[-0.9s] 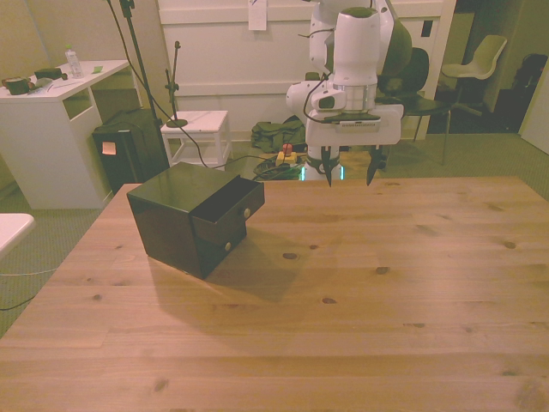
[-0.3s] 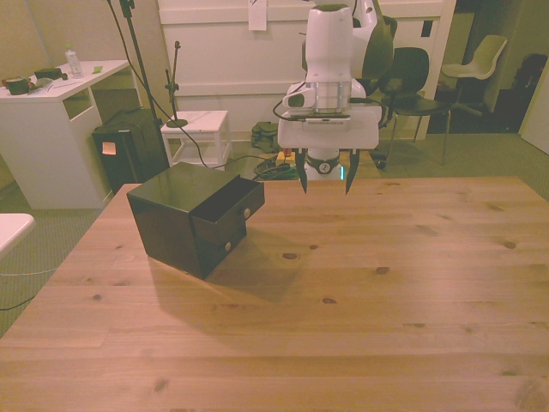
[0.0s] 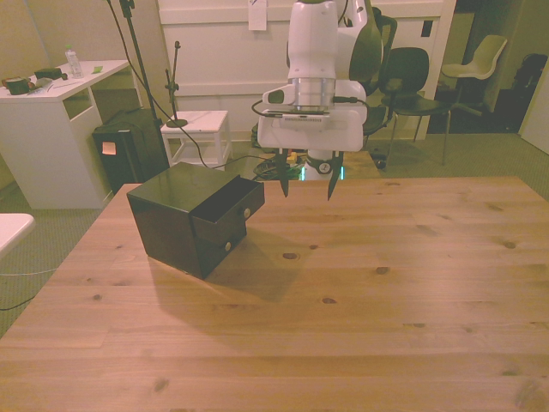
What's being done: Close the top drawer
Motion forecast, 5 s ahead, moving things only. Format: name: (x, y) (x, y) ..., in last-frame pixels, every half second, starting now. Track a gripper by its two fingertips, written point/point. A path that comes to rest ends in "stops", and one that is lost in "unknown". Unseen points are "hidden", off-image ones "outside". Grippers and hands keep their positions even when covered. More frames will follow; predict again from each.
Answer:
black top drawer with round knob: (216, 206) (216, 206) (216, 206) (216, 206) (212, 205) (206, 203) (199, 200) (196, 199) stops
gripper: (286, 192)/(324, 196) (258, 200)/(298, 206) (258, 206)/(299, 213) (261, 207)/(288, 212) (259, 205)/(268, 207) (251, 202)/(252, 202) (237, 198)/(237, 198) (236, 194)/(236, 194) (236, 189)/(236, 189) (235, 193)/(235, 193) (277, 194)/(277, 194)

